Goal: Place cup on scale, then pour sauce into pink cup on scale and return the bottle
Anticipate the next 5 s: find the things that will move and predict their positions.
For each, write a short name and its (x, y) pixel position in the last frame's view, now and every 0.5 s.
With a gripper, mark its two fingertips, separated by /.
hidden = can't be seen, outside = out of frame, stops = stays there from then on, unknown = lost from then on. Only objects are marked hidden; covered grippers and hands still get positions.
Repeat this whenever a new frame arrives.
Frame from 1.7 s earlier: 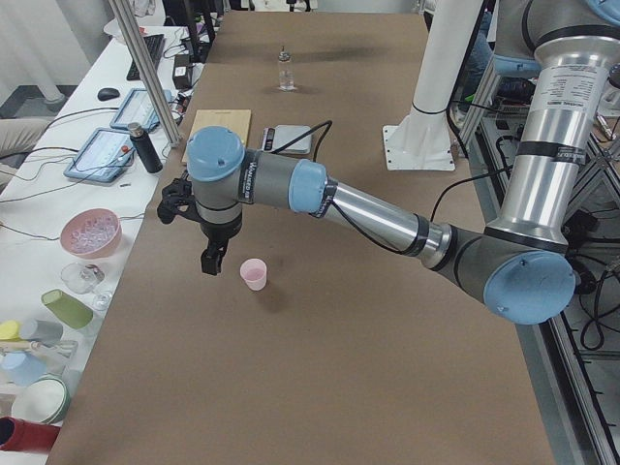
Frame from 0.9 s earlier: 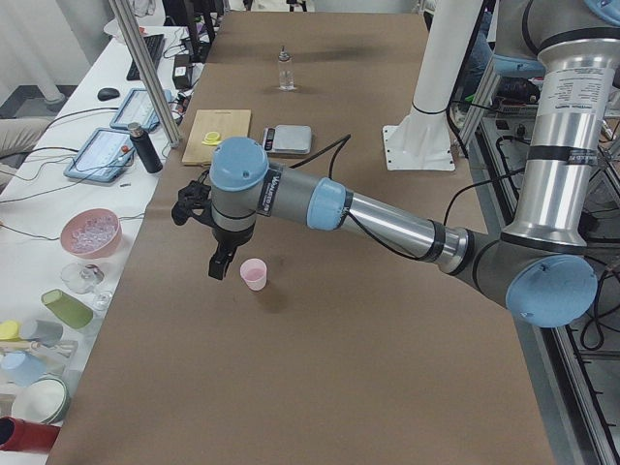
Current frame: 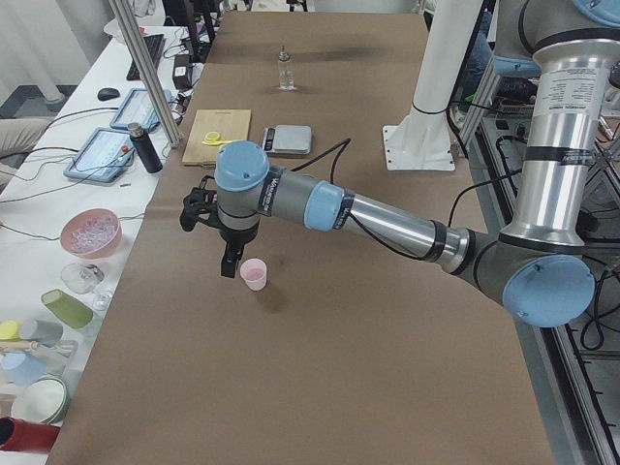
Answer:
robot's left gripper: (232, 273)/(242, 239) (223, 274)/(240, 245) (224, 273)/(242, 246) (223, 281)/(242, 256) (224, 279)/(242, 256) (225, 287)/(243, 265) (229, 295)/(247, 273) (231, 296)/(248, 275) (235, 296)/(249, 278) (236, 297)/(250, 279) (240, 289)/(250, 276)

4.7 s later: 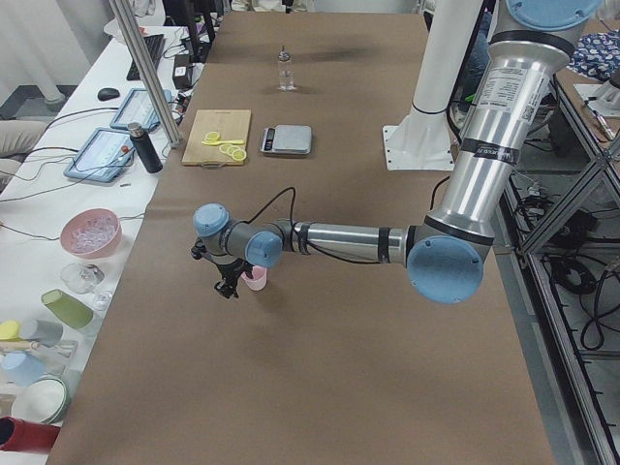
pink plastic cup: (254, 274) (253, 268) (252, 263) (253, 252) (271, 203) (288, 154) (296, 135) (301, 123) (295, 122) (293, 124) (290, 126)
robot's left gripper: (237, 294)/(250, 278) (244, 288)/(251, 277) (249, 283)/(250, 282) (244, 261)/(244, 261) (250, 205)/(250, 205) (281, 158)/(281, 157) (301, 140)/(302, 139) (297, 130)/(297, 129) (292, 130)/(292, 130) stops

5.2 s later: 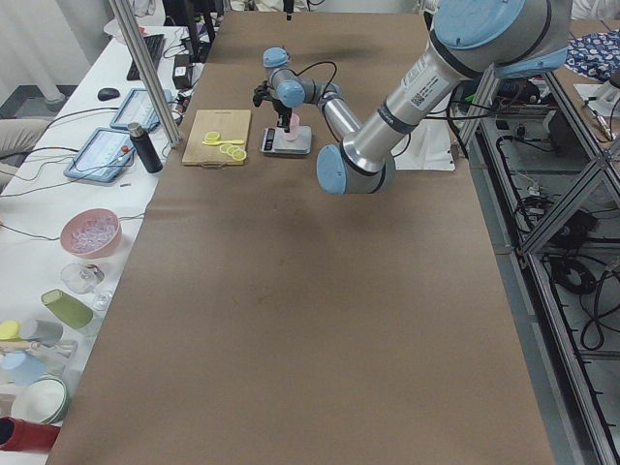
robot's left gripper: (288, 133)/(288, 133) (286, 136)/(289, 129) (282, 132)/(288, 115) (265, 139)/(270, 120) (233, 180)/(243, 159) (216, 223)/(231, 198) (224, 247)/(239, 222) (226, 251)/(240, 225) (225, 246)/(240, 220) (223, 243)/(239, 217) (222, 241)/(238, 215)
robot's right gripper: (289, 23)/(286, 16) (289, 23)/(286, 15) (289, 23)/(286, 15) (291, 24)/(288, 16) (296, 26)/(292, 20) (299, 35)/(295, 29) (300, 40)/(296, 34) (302, 50)/(297, 44) (307, 60)/(301, 54) (309, 65)/(302, 59) (309, 72)/(301, 65)

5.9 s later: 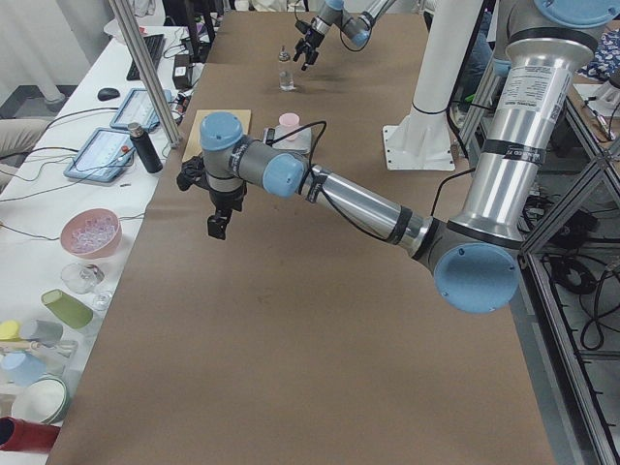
robot's right gripper: (301, 73)/(293, 64) (298, 73)/(291, 65) (297, 73)/(290, 65) (294, 73)/(287, 64) (290, 72)/(283, 62) (288, 73)/(281, 64) (284, 77)/(277, 68) (282, 78)/(277, 71) (281, 79)/(276, 73) (277, 75)/(272, 67) (283, 75)/(277, 64)

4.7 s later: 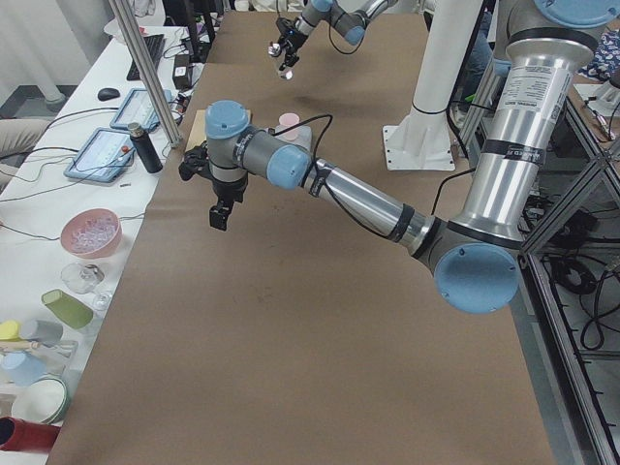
clear glass sauce bottle: (281, 61) (284, 64) (287, 66) (289, 69) (292, 73) (294, 76) stops
robot's left gripper: (223, 229)/(238, 204) (223, 234)/(238, 208) (213, 257)/(228, 228) (205, 295)/(222, 262) (204, 308)/(221, 274) (206, 313)/(223, 278) (208, 316)/(224, 280) (210, 315)/(225, 279) (212, 316)/(227, 281) (213, 319)/(228, 283) (214, 321)/(228, 285)
robot's right gripper: (279, 72)/(274, 62) (285, 76)/(278, 65) (287, 79)/(280, 66) (289, 80)/(281, 67) (291, 82)/(283, 69) (295, 87)/(287, 74) (296, 91)/(287, 78) (294, 91)/(285, 78) (292, 87)/(283, 75) stops

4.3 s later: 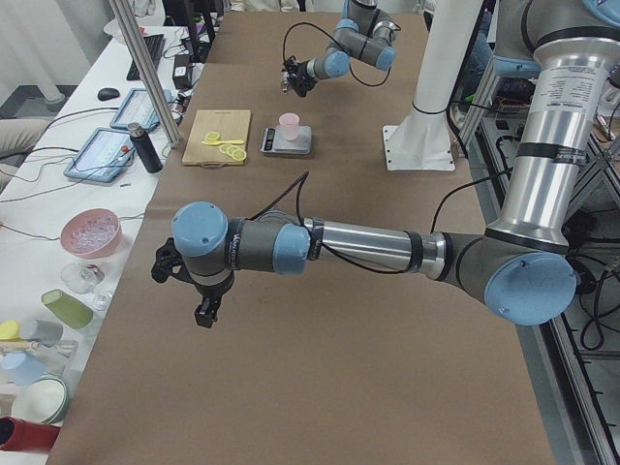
clear glass sauce bottle: (289, 78) (291, 79) (293, 80) (295, 81) (295, 82) (295, 82) (293, 81) (292, 80) (285, 73) (278, 65) (270, 58)
robot's left gripper: (213, 318)/(227, 282) (214, 321)/(228, 285) (214, 320)/(228, 284) (215, 320)/(228, 284) (216, 320)/(229, 284) (216, 322)/(230, 286) (216, 322)/(229, 286) (214, 320)/(228, 284) (213, 316)/(226, 279) (208, 312)/(223, 276) (204, 306)/(220, 269)
robot's right gripper: (292, 85)/(283, 73) (295, 86)/(286, 74) (296, 84)/(287, 73) (298, 84)/(288, 73) (298, 82)/(289, 72) (297, 81)/(288, 71) (296, 82)/(288, 70) (292, 86)/(284, 73) (284, 91)/(276, 77) (275, 82)/(268, 70) (269, 70)/(263, 60)

